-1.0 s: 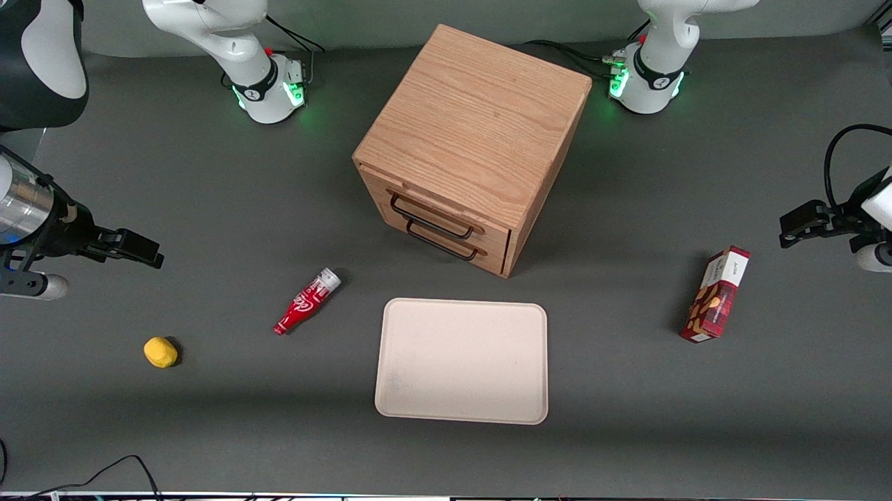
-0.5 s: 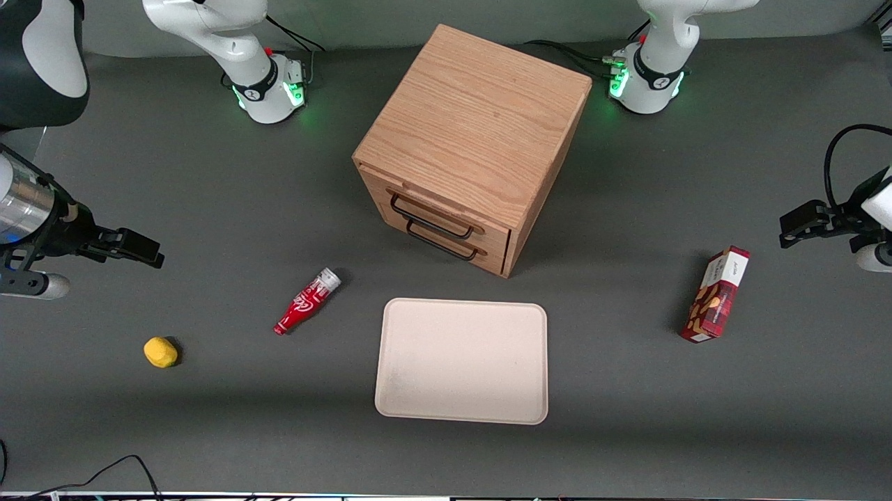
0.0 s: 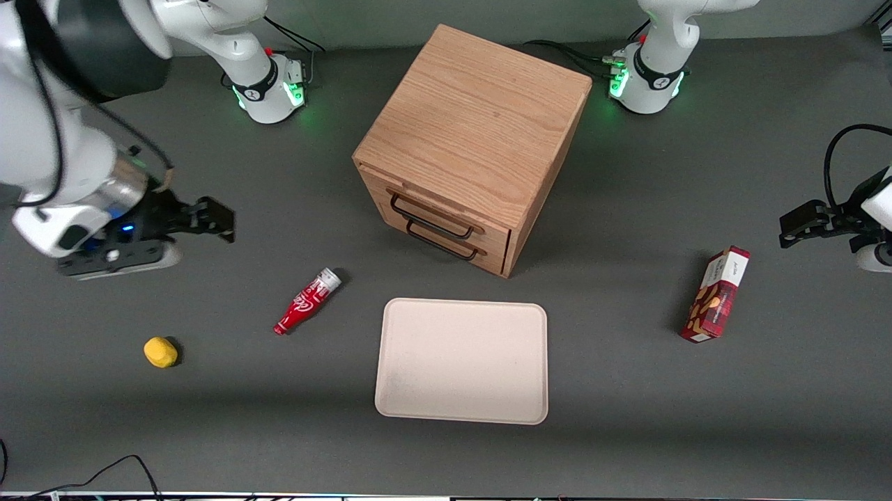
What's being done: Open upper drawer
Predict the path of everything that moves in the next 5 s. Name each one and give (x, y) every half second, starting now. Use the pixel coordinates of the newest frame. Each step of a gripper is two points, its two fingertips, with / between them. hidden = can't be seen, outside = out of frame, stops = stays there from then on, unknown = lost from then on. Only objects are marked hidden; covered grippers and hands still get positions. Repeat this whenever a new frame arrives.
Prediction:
upper wooden drawer with black handle: (456, 168) (456, 168) (456, 168) (456, 168) (456, 168) (455, 169) (454, 171) (446, 187) (431, 217) (414, 248) (409, 259)
gripper: (176, 245)/(231, 236) (288, 214)/(338, 189) (331, 243)/(370, 207) (366, 253)/(397, 215) (391, 259)/(416, 219) (414, 265)/(432, 223) (416, 267)/(432, 225) (412, 282)/(427, 240) (387, 319)/(406, 276) (359, 350)/(383, 307) (343, 364)/(369, 322)

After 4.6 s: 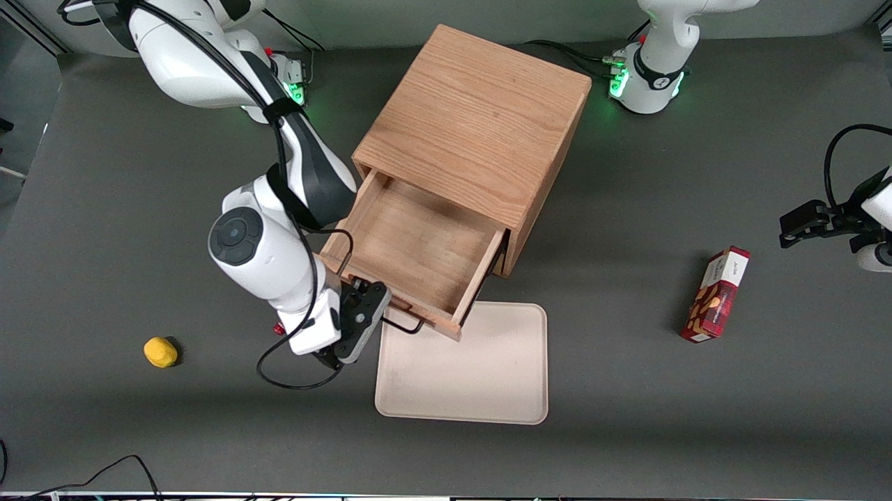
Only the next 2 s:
gripper: (351, 356)/(376, 314) (342, 366)/(367, 324) (342, 365)/(370, 323) (354, 342)/(383, 303) (324, 329)/(359, 293)

